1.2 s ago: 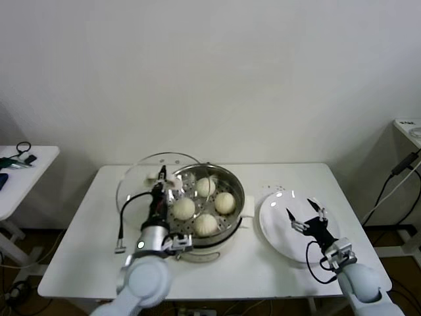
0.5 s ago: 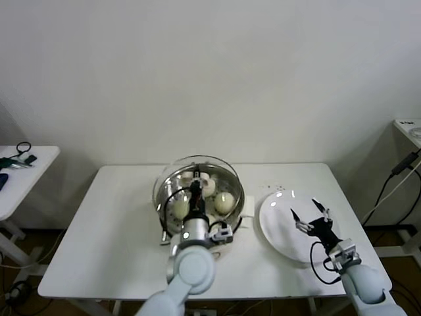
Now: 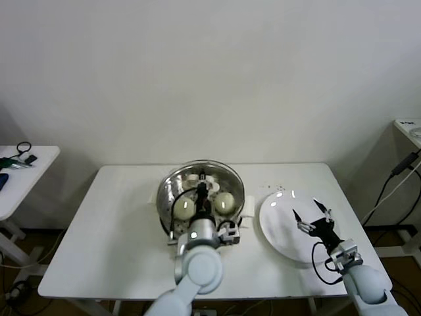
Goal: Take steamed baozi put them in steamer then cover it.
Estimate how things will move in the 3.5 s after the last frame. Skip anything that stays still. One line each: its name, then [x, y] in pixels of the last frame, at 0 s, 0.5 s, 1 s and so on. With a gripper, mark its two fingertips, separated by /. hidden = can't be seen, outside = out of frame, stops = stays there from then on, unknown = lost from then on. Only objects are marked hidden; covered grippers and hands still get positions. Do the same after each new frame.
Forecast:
robot's left gripper: [202, 169]/[202, 171] [203, 171]/[203, 173] [201, 173]/[201, 175] [199, 173]/[200, 179] [193, 170]/[195, 188] [176, 170]/[183, 191] [123, 179]/[144, 196] [89, 206]/[119, 210]

